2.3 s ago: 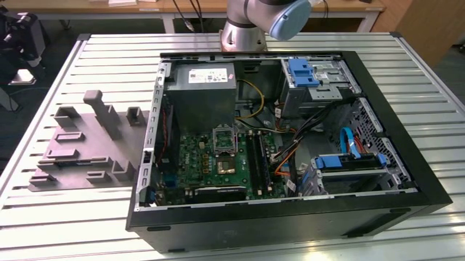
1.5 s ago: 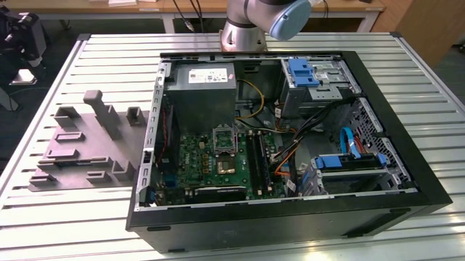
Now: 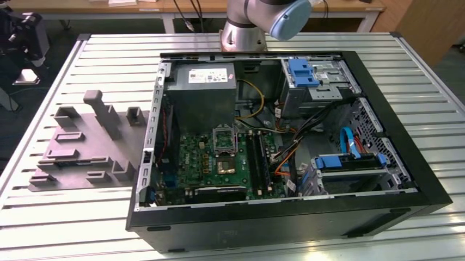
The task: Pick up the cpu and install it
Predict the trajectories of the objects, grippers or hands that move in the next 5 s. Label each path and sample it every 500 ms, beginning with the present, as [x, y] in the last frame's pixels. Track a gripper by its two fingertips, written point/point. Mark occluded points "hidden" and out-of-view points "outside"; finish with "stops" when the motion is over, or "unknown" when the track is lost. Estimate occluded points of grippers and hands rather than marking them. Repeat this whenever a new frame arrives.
square silver CPU: [27, 77] [28, 77] [29, 77] [30, 77] [31, 77] [32, 77] [33, 77] [34, 77] stops

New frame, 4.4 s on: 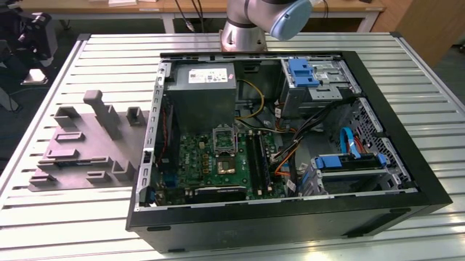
square silver CPU: [36, 77] [37, 77] [38, 77] [39, 77] [40, 77] [40, 77] [41, 76] [42, 76] stops

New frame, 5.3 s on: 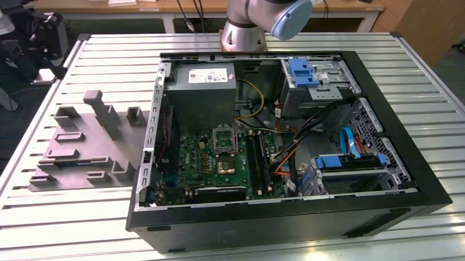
square silver CPU: [46, 76] [47, 76] [48, 76] [49, 76] [50, 76] [51, 76] [51, 76] [52, 76] stops
gripper: [60, 83]/[37, 84] [61, 83]/[38, 84] [62, 83]/[39, 84] [63, 83]/[40, 84] [64, 83]/[40, 84] [65, 82]/[41, 84] [66, 82]/[42, 84] [67, 82]/[43, 84] stops

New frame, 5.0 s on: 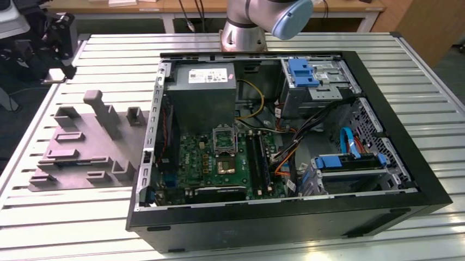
square silver CPU: [55, 76] [57, 76] [59, 76] [60, 75] [62, 75] [63, 75] [64, 75] [65, 75] stops
gripper: [70, 82]/[46, 84] [72, 82]/[48, 84] [74, 82]/[50, 83] [75, 82]/[52, 83] [76, 82]/[53, 83] [77, 82]/[54, 83] [78, 82]/[55, 83] [80, 82]/[57, 83] stops

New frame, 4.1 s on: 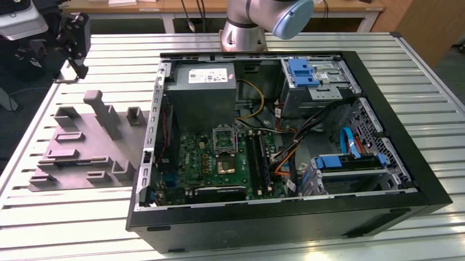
square silver CPU: [67, 75] [68, 75] [69, 75] [70, 75] [71, 75] [73, 75] [74, 75] stops
gripper: [82, 81]/[58, 83] [83, 81]/[59, 83] [84, 81]/[61, 83] [85, 81]/[62, 83] [86, 81]/[63, 83] [87, 81]/[64, 83] [88, 81]/[65, 83] stops

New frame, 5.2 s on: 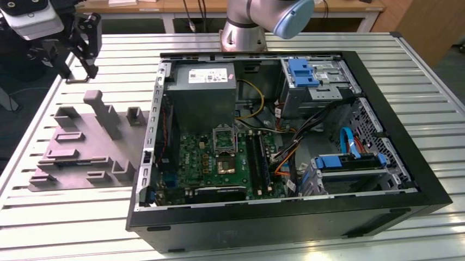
square silver CPU: [78, 75] [79, 75] [80, 75] [80, 75] [81, 75] [85, 75] [87, 75] [89, 75] [92, 75] stops
gripper: [92, 81]/[69, 82] [94, 81]/[70, 82] [95, 81]/[71, 82] [95, 81]/[72, 82] [96, 81]/[73, 82] [99, 80]/[76, 82] [102, 80]/[78, 82] [104, 80]/[81, 82] [106, 80]/[83, 81] stops

